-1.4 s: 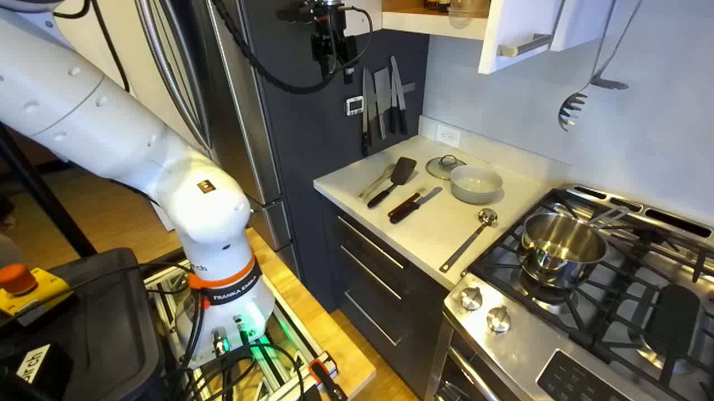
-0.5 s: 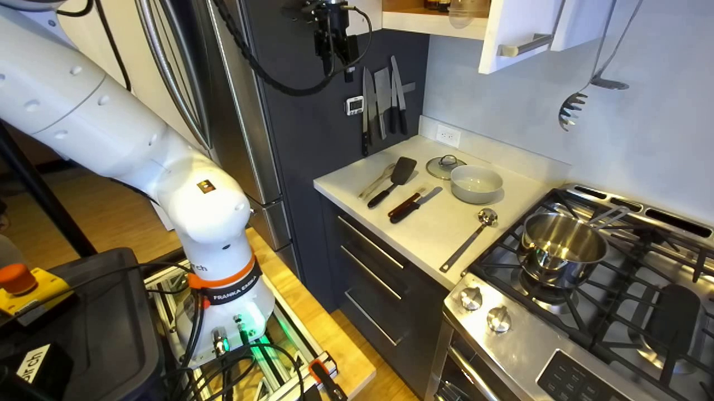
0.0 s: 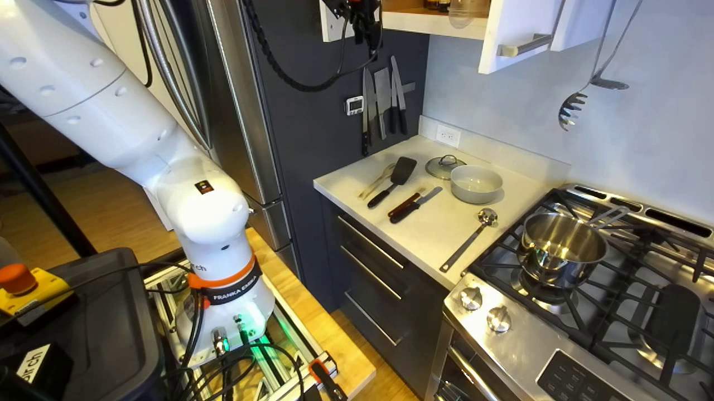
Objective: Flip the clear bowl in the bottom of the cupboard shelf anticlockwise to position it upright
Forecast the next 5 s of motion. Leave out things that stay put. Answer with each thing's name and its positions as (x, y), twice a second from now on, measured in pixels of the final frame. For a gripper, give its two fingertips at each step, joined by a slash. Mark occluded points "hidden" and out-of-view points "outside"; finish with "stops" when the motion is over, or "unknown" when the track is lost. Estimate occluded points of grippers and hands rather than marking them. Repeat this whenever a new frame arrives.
gripper: (374, 62)/(361, 46) (397, 52)/(388, 30) (400, 49)/(393, 27) (419, 36)/(421, 8) (435, 28)/outside (439, 23)/outside (442, 14)/outside (449, 12)/outside stops

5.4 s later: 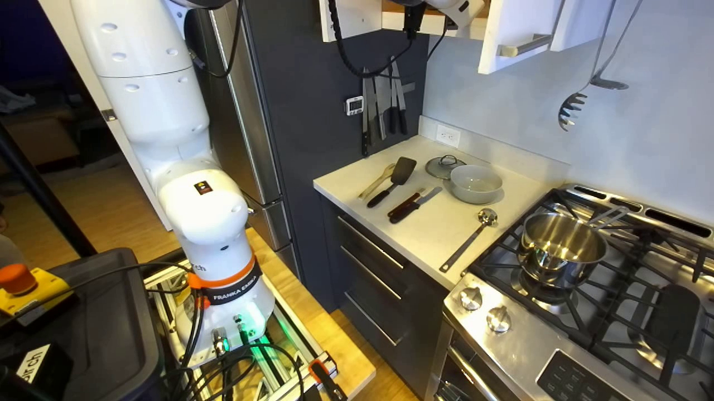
gripper: (456, 18)/outside (458, 19)/outside (460, 20)/outside (461, 17)/outside (466, 7)/outside (470, 1)/outside outside outside outside outside outside

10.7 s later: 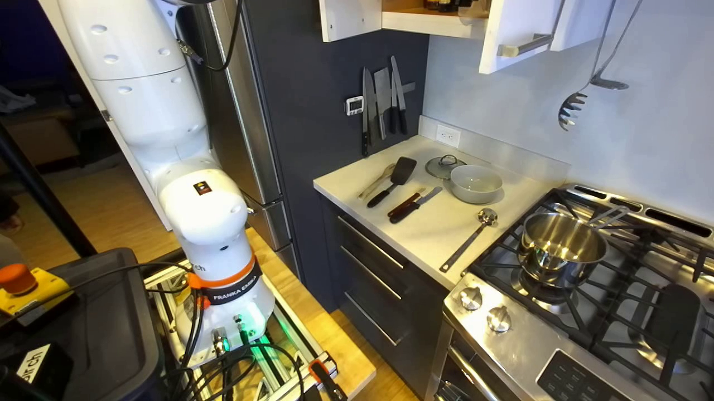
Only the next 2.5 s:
gripper: outside outside/(473, 5) outside/(458, 0) outside outside outside

